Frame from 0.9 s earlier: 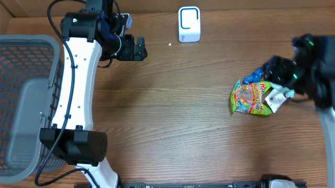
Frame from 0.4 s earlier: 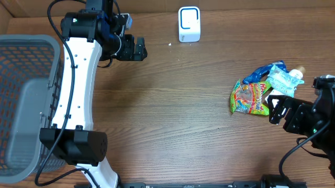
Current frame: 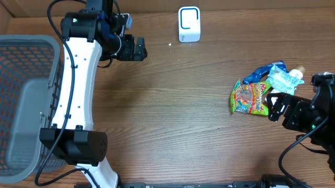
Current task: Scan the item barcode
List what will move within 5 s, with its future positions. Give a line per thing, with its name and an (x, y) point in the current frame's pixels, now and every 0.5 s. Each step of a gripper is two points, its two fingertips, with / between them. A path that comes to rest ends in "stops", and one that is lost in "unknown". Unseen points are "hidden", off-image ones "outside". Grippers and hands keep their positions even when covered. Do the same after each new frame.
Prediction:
robot's left gripper: (118, 55)/(144, 54) (118, 55)/(144, 54) (118, 55)/(144, 54) (118, 55)/(144, 54) (118, 55)/(144, 54) (118, 55)/(144, 54) (118, 55)/(144, 54) (118, 55)/(144, 54) (104, 39)/(134, 39) (95, 82)/(126, 83) (95, 107)/(124, 106)
robot's right gripper: (268, 97)/(300, 104) (268, 97)/(300, 104) (269, 97)/(301, 103) (257, 76)/(293, 69) (244, 103)/(275, 96) (239, 110)/(268, 103) stops

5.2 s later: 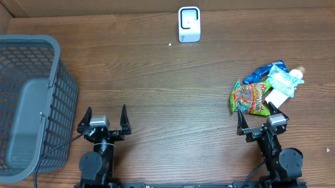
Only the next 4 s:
robot's left gripper: (92, 108)/(121, 106) (95, 112)/(123, 112) stops

